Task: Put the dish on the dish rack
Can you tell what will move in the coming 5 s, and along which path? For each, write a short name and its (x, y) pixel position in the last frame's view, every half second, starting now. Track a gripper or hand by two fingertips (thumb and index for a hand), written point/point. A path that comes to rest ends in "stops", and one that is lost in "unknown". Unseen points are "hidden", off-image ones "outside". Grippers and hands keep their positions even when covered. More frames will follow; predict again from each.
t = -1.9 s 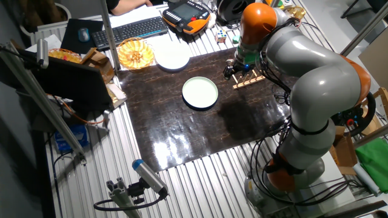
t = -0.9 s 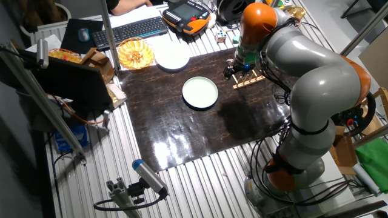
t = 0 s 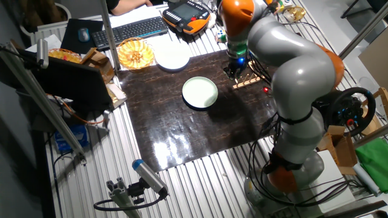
black robot gripper: (230, 79)/(236, 74) (232, 79)/(236, 74) (233, 79)/(235, 73) (233, 79)/(235, 73) (232, 79)/(235, 73) (233, 79)/(238, 74) (233, 79)/(239, 75) (226, 79)/(235, 76) (220, 79)/(230, 77) (216, 79)/(229, 80) (211, 85)/(225, 89)

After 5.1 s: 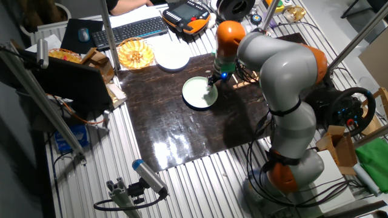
pale green dish: (200, 92) (200, 92) (200, 92) (200, 92) (200, 92) (200, 92) (200, 92) (201, 91) (209, 89) (217, 86) (217, 85)
black robot gripper: (210, 87)/(224, 91) (211, 85)/(225, 90) (211, 84)/(225, 90) (211, 84)/(225, 90) (210, 87)/(224, 93) (210, 89)/(223, 94) (212, 88)/(220, 91) (214, 88)/(217, 89) (222, 81)/(224, 83) (227, 75)/(229, 77) (226, 75)/(229, 76)

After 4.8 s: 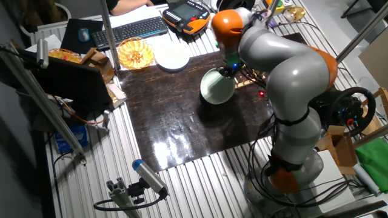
pale green dish: (218, 86) (216, 84) (217, 82) (222, 80) (230, 74) (241, 66) (250, 65) (251, 65) (251, 65) (253, 63) (258, 59)
black robot gripper: (227, 75)/(229, 77) (226, 74)/(229, 76) (226, 74)/(229, 76) (229, 71)/(232, 73) (236, 65)/(238, 66) (246, 57)/(249, 58) (254, 56)/(257, 57) (255, 55)/(258, 57) (255, 55)/(258, 56) (257, 53)/(260, 54) (261, 50)/(263, 51)

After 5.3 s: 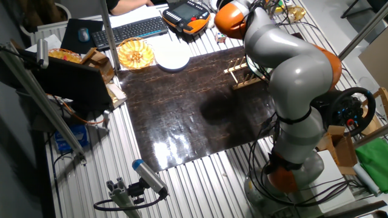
pale green dish: (258, 59) (257, 59) (254, 60) (252, 61) (249, 62) (248, 63) (246, 65) (246, 65) (248, 64) stops
black robot gripper: (261, 50)/(263, 50) (259, 50)/(261, 51) (257, 51)/(259, 52) (254, 52)/(257, 52) (252, 53)/(254, 54) (250, 55)/(252, 55) (248, 56)/(250, 57) (248, 56)/(250, 57) (249, 55)/(252, 56) stops

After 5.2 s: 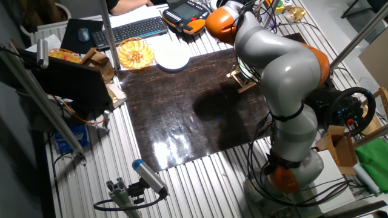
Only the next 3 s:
black robot gripper: (251, 56)/(253, 57) (249, 58)/(256, 58) (246, 61)/(259, 57) (244, 59)/(258, 58) (250, 57)/(264, 58) (252, 60)/(265, 64) (251, 62)/(263, 67)
human hand: outside outside outside outside outside (145, 3)/(144, 8) (149, 13)/(150, 20)

